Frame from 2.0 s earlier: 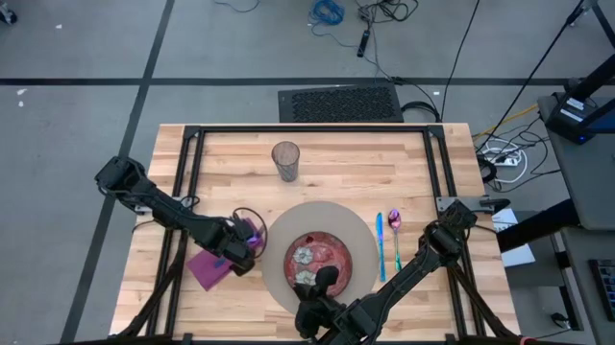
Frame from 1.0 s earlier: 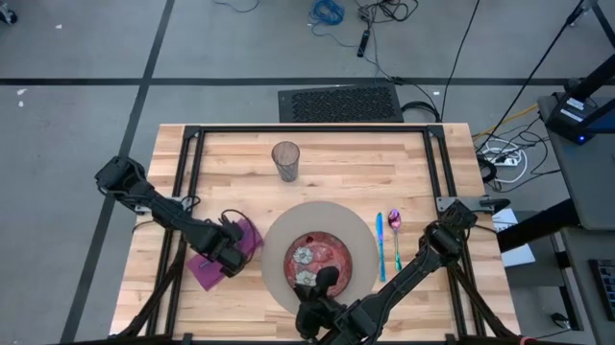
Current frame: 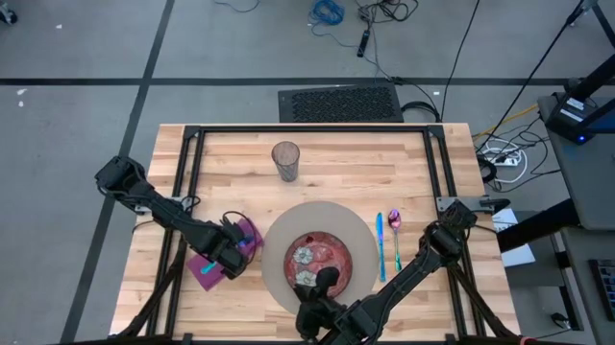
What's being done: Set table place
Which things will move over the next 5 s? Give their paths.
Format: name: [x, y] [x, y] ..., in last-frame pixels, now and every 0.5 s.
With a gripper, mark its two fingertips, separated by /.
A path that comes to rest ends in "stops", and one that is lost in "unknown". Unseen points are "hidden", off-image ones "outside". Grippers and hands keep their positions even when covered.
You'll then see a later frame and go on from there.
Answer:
purple napkin: [225, 254] [225, 254] [225, 254] [226, 254] [233, 256] [241, 256] stops
iridescent fork: [229, 253] [229, 253] [229, 253] [230, 253] [237, 253] [245, 253] stops
robot's left gripper: [225, 249]/[230, 256] [215, 247]/[220, 254] [194, 263]/[194, 263] [199, 268]/[199, 268] [212, 283]/[212, 283] [228, 283]/[228, 283] [233, 277]/[233, 277] [249, 263]/[249, 263] [255, 264]/[255, 264] [259, 273]/[259, 273] [260, 274]/[260, 274]
robot's right gripper: [295, 286]/[296, 284] [295, 287]/[296, 285] [296, 288]/[297, 286] [296, 288]/[296, 286] [296, 288]/[296, 286] [295, 286]/[296, 284] [285, 265]/[285, 263] [264, 238]/[265, 235] [262, 237]/[263, 235] [264, 233]/[264, 231] [259, 230]/[260, 228]

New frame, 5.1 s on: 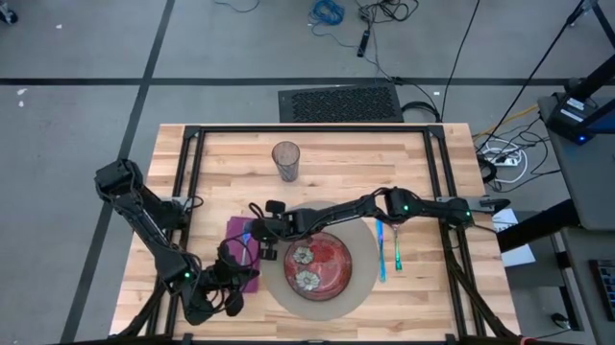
robot's left gripper: [260, 274]/[260, 274] [261, 275]/[261, 275] [269, 278]/[269, 278] [280, 265]/[280, 265] [277, 266]/[277, 266] [267, 266]/[267, 266] [267, 265]/[267, 265] stops
robot's right gripper: [259, 230]/[260, 228] [268, 229]/[269, 227] [310, 225]/[310, 222] [319, 181]/[321, 172] [301, 180]/[298, 170] [294, 173]/[292, 163] [294, 175]/[291, 165] [293, 183]/[290, 174] [291, 173]/[288, 164] [292, 162]/[289, 152] [289, 166]/[287, 157]

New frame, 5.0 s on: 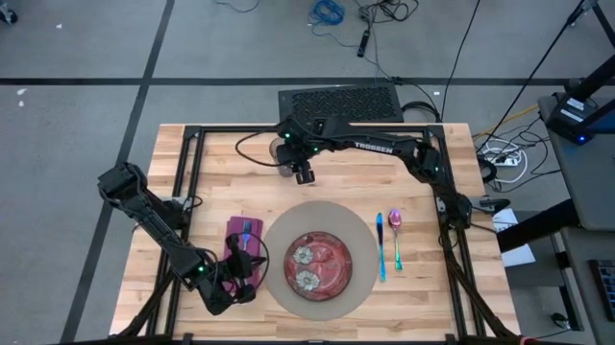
gray translucent cup: [283, 157] [287, 153] hidden hidden [378, 183] stops
robot's right gripper: [289, 166]/[287, 157] [290, 160]/[289, 158] [310, 163]/[310, 163] [341, 167]/[341, 167] [370, 186]/[370, 186] [376, 192]/[376, 192] [376, 192]/[376, 192] [374, 192]/[374, 192] [374, 196]/[375, 191] [374, 197]/[376, 187] [377, 188]/[380, 177]

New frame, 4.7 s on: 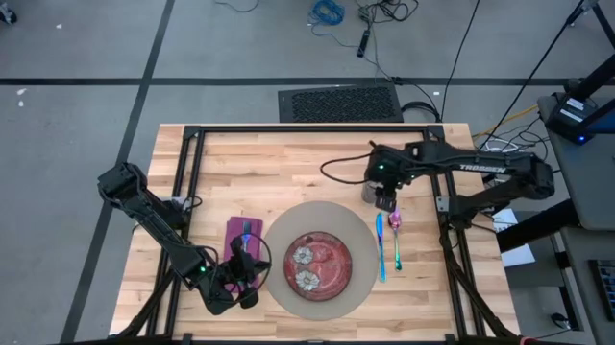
robot's left gripper: [272, 266]/[272, 266] [272, 265]/[272, 265] [249, 213]/[249, 213] [217, 165]/[217, 165] [213, 168]/[213, 168] [222, 174]/[222, 174] [231, 184]/[231, 184] [242, 188]/[242, 188] [261, 193]/[261, 193] [266, 187]/[266, 187] [270, 178]/[270, 178]
robot's right gripper: [374, 193]/[377, 183] [383, 180]/[386, 169] [435, 167]/[439, 155] [441, 161]/[446, 150] [438, 159]/[444, 148] [447, 156]/[453, 147] [462, 164]/[470, 155] [445, 169]/[452, 156] [428, 151]/[432, 139] [399, 166]/[401, 156] [385, 181]/[389, 170]

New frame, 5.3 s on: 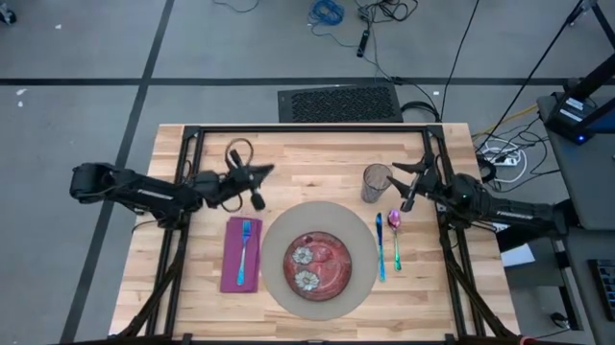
robot's left gripper: [275, 167]/[275, 167] [256, 160]/[256, 160] [241, 180]/[241, 180] stops

